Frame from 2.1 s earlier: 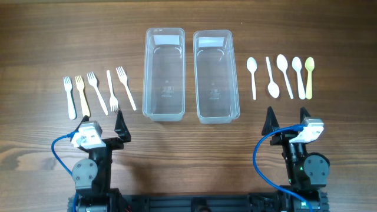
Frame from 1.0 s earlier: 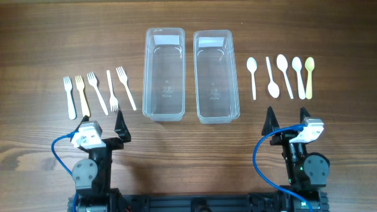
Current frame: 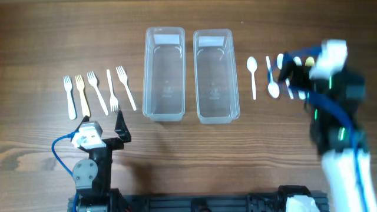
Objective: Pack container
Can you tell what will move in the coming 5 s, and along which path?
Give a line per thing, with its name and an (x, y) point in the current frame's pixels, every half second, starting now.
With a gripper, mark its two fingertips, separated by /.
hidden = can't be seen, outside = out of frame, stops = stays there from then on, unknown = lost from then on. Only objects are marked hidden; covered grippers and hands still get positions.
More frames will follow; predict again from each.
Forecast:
white plastic spoon: (272, 78) (272, 78) (272, 78) (272, 78) (272, 78) (271, 78) (271, 79) (273, 75) (270, 56) (218, 60) (212, 80)
robot's right gripper: (285, 52)/(321, 53) (267, 39)/(298, 41) (255, 71)/(281, 68) (263, 73)/(286, 70) (260, 79)/(281, 77) (265, 80)/(273, 79) (267, 81)/(275, 80) (272, 81)/(272, 81) (275, 43)/(276, 43) (211, 62)/(211, 62) (225, 51)/(238, 50)

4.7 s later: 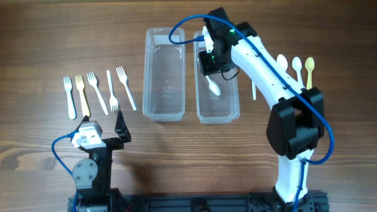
white plastic spoon: (253, 77) (253, 77) (253, 77) (253, 77) (257, 71) (233, 54) (220, 69) (224, 80) stops
robot's right gripper: (202, 71)/(212, 69) (252, 46)/(267, 46) (256, 74)/(270, 75) (250, 78)/(263, 78) (257, 80)/(257, 80) (244, 39)/(245, 38) (204, 59)/(220, 55) (275, 42)/(295, 42) (286, 70)/(301, 69) (277, 74)/(294, 72) (274, 79)/(291, 76)

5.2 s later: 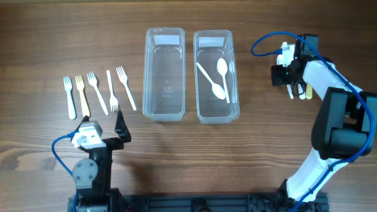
white plastic spoon: (211, 82) (211, 82) (211, 82) (211, 82) (211, 82) (211, 82) (211, 82) (211, 82) (211, 82) (201, 79) (201, 79)
white plastic spoon: (285, 75) (279, 76) (256, 77) (229, 78) (210, 79) (210, 79) (210, 79) (210, 79) (210, 79) (221, 77) (222, 75)
wide-handled white spoon: (299, 78) (299, 78) hidden hidden hidden (299, 78) (299, 78) (295, 64) (229, 50) (221, 78) (220, 79)
robot's right gripper: (273, 78)/(290, 76) (277, 79)/(280, 79) (264, 32)/(265, 32) (208, 62)/(216, 60) (255, 39)/(279, 38) (301, 58)/(319, 59) (288, 75)/(301, 75) (293, 57)/(295, 57) (225, 48)/(227, 48) (219, 45)/(232, 43) (315, 45)/(335, 49)

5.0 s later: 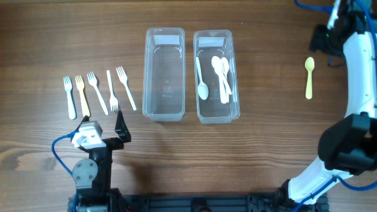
yellow plastic spoon: (309, 77) (309, 77) (308, 77) (295, 71) (245, 50) (208, 77) stops
robot's left gripper: (88, 116)/(119, 112) (88, 116)/(119, 112) (88, 116)/(119, 112) (88, 116)/(119, 112) (88, 116)/(119, 112) (88, 116)/(119, 112) (88, 116)/(119, 112) (88, 116)/(119, 112) (82, 113)/(114, 108) (60, 44)/(96, 34) (99, 58)/(121, 52)
robot's right gripper: (315, 45)/(335, 49) (305, 77)/(321, 80) (299, 76)/(313, 78) (305, 63)/(306, 63) (236, 48)/(238, 47) (203, 63)/(214, 60) (273, 21)/(297, 23) (279, 21)/(311, 24) stops

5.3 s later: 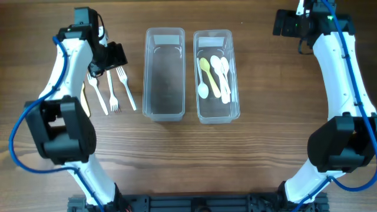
white plastic fork: (126, 87) (126, 87) (126, 87) (127, 87) (135, 84) (149, 78) (163, 72) stops
robot's left gripper: (106, 69)/(126, 62) (112, 80)/(129, 72) (122, 79)/(140, 73) (125, 88)/(138, 84) (126, 74)/(126, 74) (146, 36)/(147, 36) (153, 57)/(165, 56) (103, 61)/(117, 57) (104, 76)/(117, 73) (110, 90)/(122, 87) (111, 94)/(122, 90)

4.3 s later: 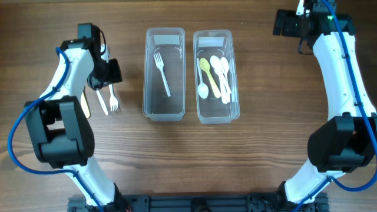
white plastic fork: (112, 92) (112, 87) (112, 82) (127, 79) (152, 78) (167, 77) stops
white plastic fork: (97, 92) (97, 92) (97, 92) hidden hidden hidden hidden hidden (97, 92) (108, 88) (135, 81)
robot's left gripper: (108, 84)/(121, 80) (110, 94)/(122, 91) (116, 92)/(116, 92) (114, 27)/(114, 27) (155, 65)/(165, 64) (126, 51)/(139, 49) (83, 77)/(94, 70) (92, 87)/(103, 80) (91, 91)/(101, 84) (95, 86)/(95, 86) (122, 43)/(122, 43)

